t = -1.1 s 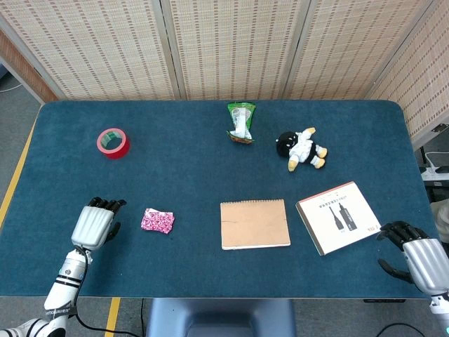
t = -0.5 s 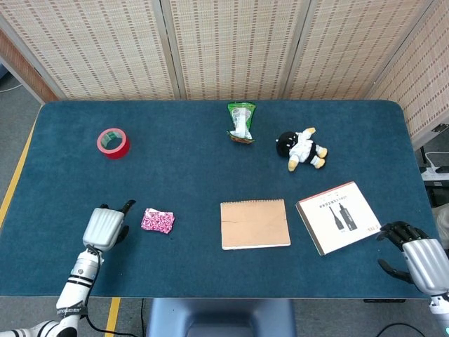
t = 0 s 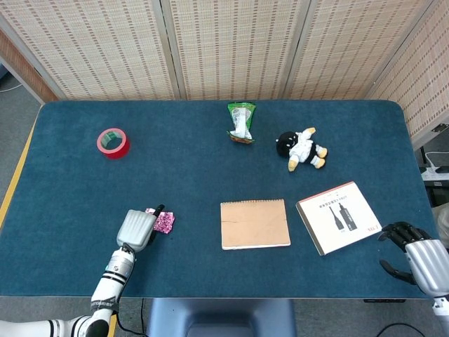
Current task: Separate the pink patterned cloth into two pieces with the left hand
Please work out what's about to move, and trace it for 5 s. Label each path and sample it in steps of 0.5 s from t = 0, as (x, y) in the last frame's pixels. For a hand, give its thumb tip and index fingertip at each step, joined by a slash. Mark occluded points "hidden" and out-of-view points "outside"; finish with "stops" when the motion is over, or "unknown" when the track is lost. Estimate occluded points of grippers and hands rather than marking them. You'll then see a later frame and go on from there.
pink patterned cloth piece: (158, 220) (158, 220) (158, 220) (158, 220) (158, 220) (158, 220) (140, 215) (112, 209) (99, 210) stops
left robot hand: (155, 229)/(163, 206) (160, 229)/(168, 206) (160, 227)/(167, 207) (159, 227)/(166, 207) (159, 227)/(166, 209) (158, 227)/(165, 210) (138, 223)/(146, 204) (110, 217)/(116, 197) (99, 217)/(104, 196) (101, 220)/(107, 198) (118, 224)/(126, 202)

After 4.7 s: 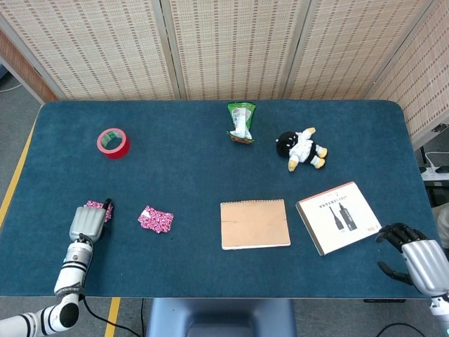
pink patterned cloth piece: (156, 220) (156, 220) (155, 219) (155, 219) (155, 219) (155, 219) (155, 220) (155, 220) (140, 222) (111, 230) (95, 237)
left robot hand: (103, 222)/(110, 199) (128, 225)/(136, 203) (145, 227)/(154, 205) (148, 227)/(157, 206) (150, 226)/(159, 206) (150, 226)/(158, 207) (151, 227)/(159, 208) (151, 227)/(159, 209) (135, 230)/(143, 211) (105, 240)/(111, 219) (89, 248)/(94, 226)

